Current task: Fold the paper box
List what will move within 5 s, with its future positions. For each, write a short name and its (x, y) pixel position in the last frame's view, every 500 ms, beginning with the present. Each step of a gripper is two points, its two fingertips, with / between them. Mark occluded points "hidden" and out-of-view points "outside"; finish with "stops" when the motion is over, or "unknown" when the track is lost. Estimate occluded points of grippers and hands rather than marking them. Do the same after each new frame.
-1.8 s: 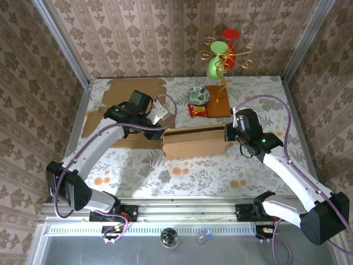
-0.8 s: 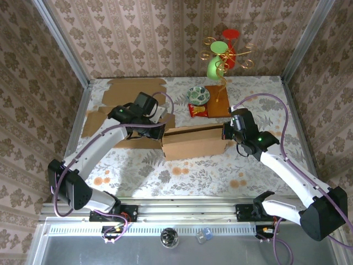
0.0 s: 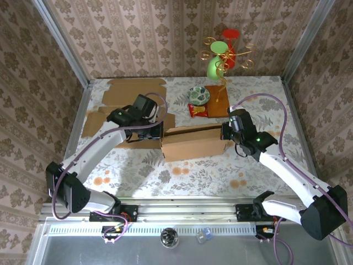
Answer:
folded brown cardboard box: (194, 142) (194, 142) (195, 144) (196, 146) (197, 147) (196, 146) (196, 145) (196, 145) (197, 145) (199, 145) (203, 145)
robot's left gripper: (161, 135)/(161, 135) (161, 136)/(162, 136) (162, 137)/(162, 137) (163, 137)/(163, 137) (163, 138)/(163, 138) (161, 140)/(165, 140) (158, 144)/(167, 143) (156, 143)/(163, 136) (163, 147)/(167, 143) (166, 146)/(167, 145) (170, 145)/(171, 144)
robot's right gripper: (225, 125)/(226, 125) (225, 126)/(226, 126) (223, 131)/(231, 132) (227, 128)/(234, 142) (227, 130)/(228, 147) (225, 132)/(226, 143) (225, 134)/(226, 144) (225, 134)/(225, 144) (225, 135)/(225, 144) (226, 138)/(226, 145) (230, 138)/(230, 144)

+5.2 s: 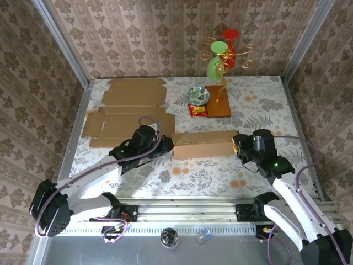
folded brown cardboard box: (205, 145) (217, 142) (213, 145) (213, 145) (229, 142) (244, 138) (253, 136) stops
die-cut cardboard box blank: (130, 115) (130, 115) (130, 115) (130, 115) (130, 115) (130, 115) (130, 115) (130, 115) (135, 117) (146, 125) (153, 131)
robot's left gripper: (173, 144)/(174, 144) (185, 152)/(186, 152) (182, 160)/(188, 160) (178, 147)/(186, 144) (195, 151)/(199, 150) (217, 141)/(220, 140) (215, 138)/(222, 136) (147, 129)/(153, 125) (125, 149)/(129, 146) (156, 162)/(159, 160) (148, 148)/(152, 144)
robot's right gripper: (232, 139)/(234, 145) (234, 153)/(237, 159) (235, 161)/(240, 168) (234, 141)/(241, 150) (235, 135)/(242, 143) (239, 134)/(246, 142) (239, 134)/(247, 143) (226, 133)/(233, 141) (208, 141)/(214, 150) (207, 140)/(210, 150) (201, 139)/(205, 147)

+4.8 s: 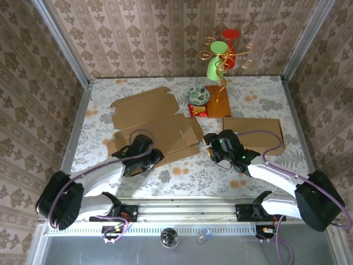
die-cut cardboard box blank: (153, 131) (153, 131) (153, 131) (151, 129) (147, 125) (145, 121) (145, 118) (145, 118) stops
robot's left gripper: (158, 160)/(162, 157) (139, 148)/(143, 144) (138, 153)/(142, 150) (137, 152)/(142, 149) (142, 145)/(152, 146) (140, 146)/(151, 153) (146, 147)/(146, 148) (148, 140)/(149, 140) (150, 138)/(151, 138) (150, 136)/(150, 136) (150, 135)/(151, 135)
robot's right gripper: (204, 139)/(207, 148) (197, 138)/(201, 146) (196, 136)/(199, 142) (196, 136)/(196, 137) (191, 124)/(191, 124) (190, 112)/(190, 113) (191, 112)/(191, 113) (193, 102)/(196, 112) (183, 111)/(187, 123) (163, 122)/(167, 130) (160, 124)/(162, 129)

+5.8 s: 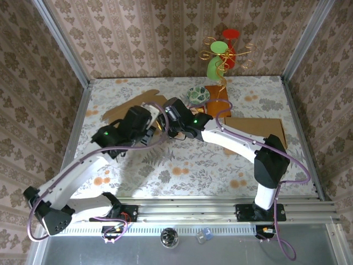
die-cut cardboard box blank: (143, 116) (150, 120) (158, 123) (162, 125) (166, 127) (169, 127) (171, 123) (173, 122) (173, 125) (173, 128) (173, 135)
robot's left gripper: (142, 123)/(150, 128) (97, 100)/(108, 98) (80, 97)/(90, 92) (99, 108)/(109, 103) (104, 130)/(110, 124) (119, 132)/(120, 126) (129, 119)/(129, 114) (136, 115)/(136, 111) (139, 118)/(140, 114) (134, 131)/(139, 125) (122, 154)/(129, 147)
robot's right gripper: (159, 123)/(159, 124) (155, 102)/(155, 102) (163, 81)/(163, 82) (162, 106)/(162, 106) (166, 102)/(166, 103) (180, 91)/(180, 91) (185, 87)/(185, 88) (187, 85)/(187, 85) (186, 83)/(186, 84) (183, 89)/(183, 89) (177, 101)/(177, 101)

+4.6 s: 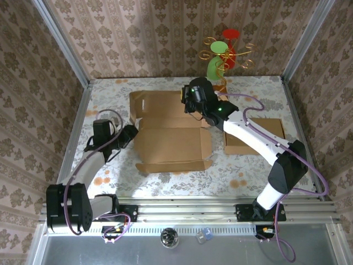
die-cut cardboard box blank: (173, 129) (174, 136) (177, 140) (179, 142) (182, 143) (183, 143) (184, 144) stops
robot's left gripper: (132, 136)/(137, 130) (119, 154)/(126, 147) (117, 148)/(124, 143) (122, 144)/(129, 141) (129, 144)/(135, 142) (134, 144)/(141, 143) (138, 143)/(147, 143) (138, 142)/(147, 143) (141, 146)/(150, 147) (142, 146)/(150, 147) (144, 144)/(152, 145)
robot's right gripper: (182, 91)/(182, 92) (176, 104)/(176, 104) (176, 113)/(176, 113) (173, 112)/(173, 113) (174, 111)/(174, 112) (174, 111)/(174, 111) (172, 112)/(172, 113) (173, 112)/(173, 113) (174, 113)/(174, 113) (174, 113)/(174, 113) (172, 116)/(172, 117)

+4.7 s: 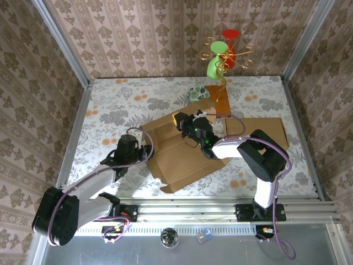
die-cut cardboard box blank: (184, 146) (183, 147) (181, 146) (181, 146) (179, 145) (174, 139) (172, 130) (182, 110) (183, 108) (184, 105) (184, 105)
robot's left gripper: (143, 146)/(152, 147) (144, 144)/(151, 144) (144, 143)/(149, 142) (145, 139)/(145, 139) (144, 139)/(145, 139) (137, 137)/(138, 136) (133, 127)/(134, 127) (145, 118)/(145, 117) (152, 112)/(152, 112) stops
robot's right gripper: (173, 115)/(173, 115) (172, 117)/(172, 117) (172, 116)/(172, 117) (173, 115)/(173, 116) (173, 115)/(173, 116) (173, 112)/(175, 123) (204, 81)/(209, 92) (228, 83)/(233, 89) (219, 80)/(223, 85) (207, 76)/(211, 79) (198, 76)/(202, 78)

